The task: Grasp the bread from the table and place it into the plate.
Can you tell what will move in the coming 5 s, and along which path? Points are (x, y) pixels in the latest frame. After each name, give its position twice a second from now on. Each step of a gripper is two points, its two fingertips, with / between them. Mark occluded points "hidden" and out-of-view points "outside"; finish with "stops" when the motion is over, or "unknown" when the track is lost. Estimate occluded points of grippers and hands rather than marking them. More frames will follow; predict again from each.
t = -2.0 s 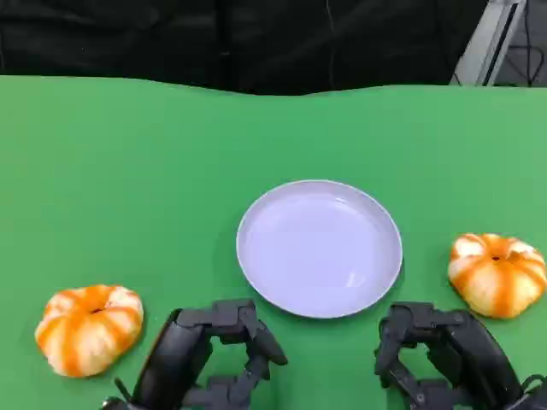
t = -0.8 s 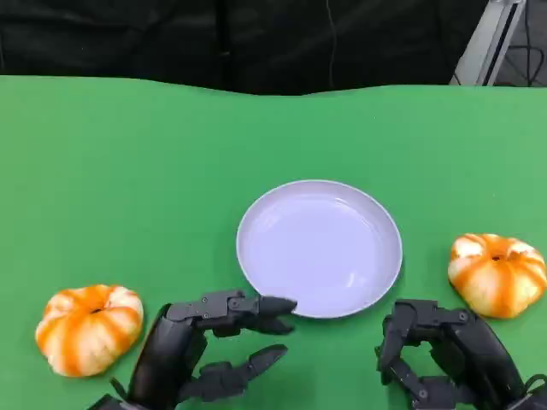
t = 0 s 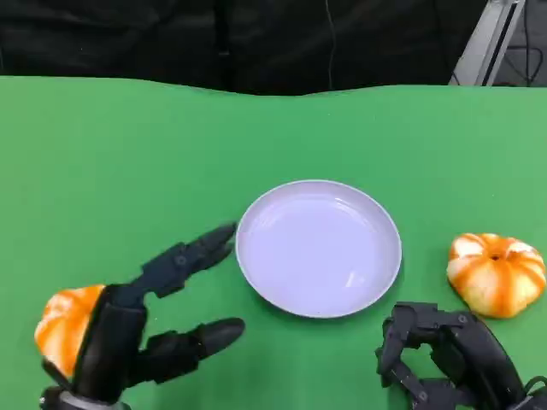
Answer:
orange-striped bread bun: (89, 330) (89, 330) (89, 330) (89, 330) (85, 326) (80, 321) (78, 321) (78, 324) (78, 324) (78, 310) (104, 286)
left gripper: (243, 325)/(235, 225) (181, 320)/(171, 231) (129, 322)/(121, 240) (115, 345)/(121, 266) (99, 356)/(117, 283) (93, 347)/(111, 279) (89, 344)/(109, 279) (90, 345)/(112, 289) (95, 342)/(112, 298) (108, 334)/(108, 292) (136, 316)/(133, 272)

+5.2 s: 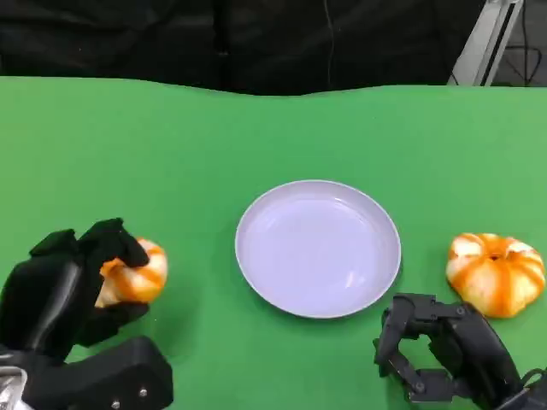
orange-striped bread bun: (116, 275) (165, 242) (207, 222) (221, 226) (240, 224) (267, 227) (295, 230) (312, 231) (306, 236) (308, 252) (313, 272)
left gripper: (148, 307)/(145, 262) (191, 277)/(193, 232) (232, 258)/(237, 214) (244, 262)/(250, 218) (262, 261)/(270, 215) (287, 264)/(298, 219) (312, 265)/(328, 222) (320, 264)/(347, 224) (316, 261)/(344, 219) (320, 253)/(340, 200) (327, 243)/(337, 178)
right gripper: (374, 341)/(378, 363) (374, 338)/(376, 360) (368, 339)/(368, 360) (367, 339)/(367, 361) (366, 339)/(366, 362) (363, 340)/(363, 362) stops

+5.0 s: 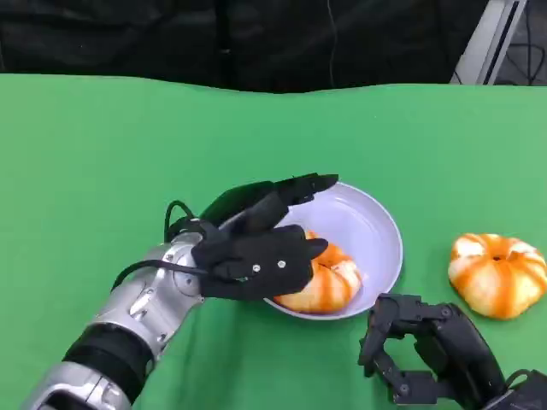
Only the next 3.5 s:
left gripper: (327, 243)/(337, 178) (284, 228)/(294, 157) (242, 229)/(252, 152) (203, 297)/(220, 210) (199, 334)/(210, 246) (249, 357)/(247, 276) (248, 350)/(265, 309) (237, 339)/(275, 336)

